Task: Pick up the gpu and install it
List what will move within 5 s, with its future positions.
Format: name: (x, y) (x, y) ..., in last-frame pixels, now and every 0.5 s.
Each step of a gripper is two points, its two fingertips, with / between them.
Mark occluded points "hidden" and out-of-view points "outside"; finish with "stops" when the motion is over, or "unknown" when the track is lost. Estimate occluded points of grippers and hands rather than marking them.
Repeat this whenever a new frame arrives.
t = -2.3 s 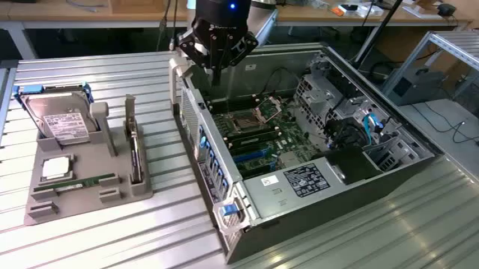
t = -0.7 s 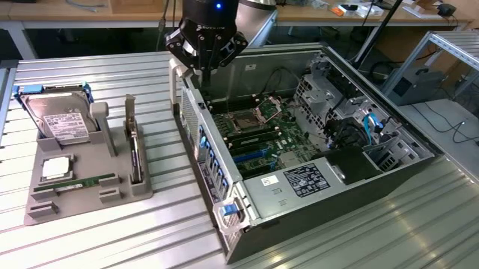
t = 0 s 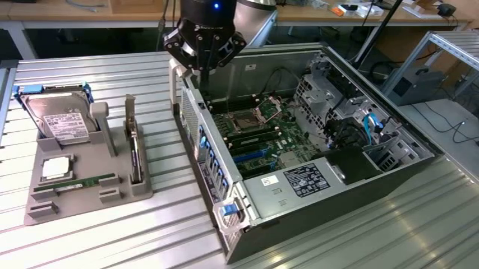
gripper: (202, 83)/(202, 83) (201, 83)/(201, 83) (200, 84)/(199, 84) (198, 84)/(198, 84) (196, 84)/(196, 84) (195, 84)/(194, 84) (194, 84)/(193, 84) stops

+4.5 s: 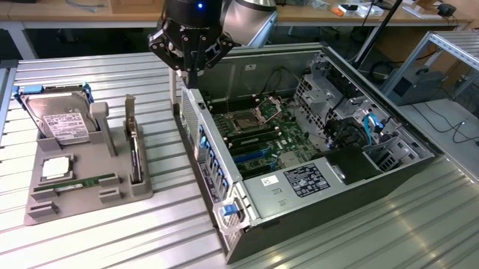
gripper: (191, 85)/(190, 85) (190, 85)/(190, 85) (189, 85)/(188, 85) (187, 85)/(187, 85) (186, 85)/(186, 85) (185, 85)/(185, 85) (184, 85)/(184, 85) (184, 85)/(183, 85) (183, 85)/(183, 85) (182, 86)/(182, 86) (179, 86)/(179, 86)

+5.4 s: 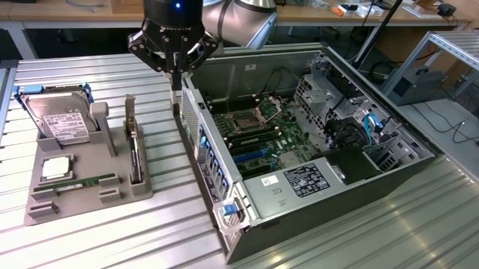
gripper: (176, 86)/(176, 86) (172, 87)/(171, 87) (169, 87)/(169, 87) (167, 87)/(166, 87) (163, 88)/(163, 88) (161, 88)/(161, 88) (159, 88)/(158, 88) (156, 89)/(156, 89) (152, 89)/(152, 89) stops

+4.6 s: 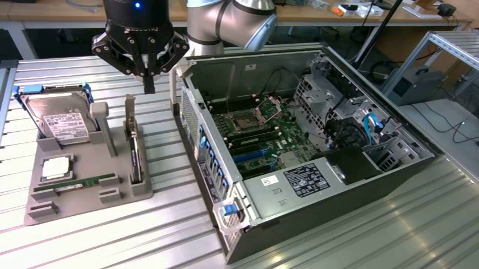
gripper: (149, 89)/(149, 90) (149, 89)/(149, 90) (149, 89)/(149, 90) (161, 88)/(137, 90) (159, 88)/(134, 90) (157, 89)/(132, 91) (155, 89)/(130, 91) (153, 90)/(128, 92) (150, 91)/(125, 93) (148, 91)/(123, 93) (147, 92)/(121, 94)

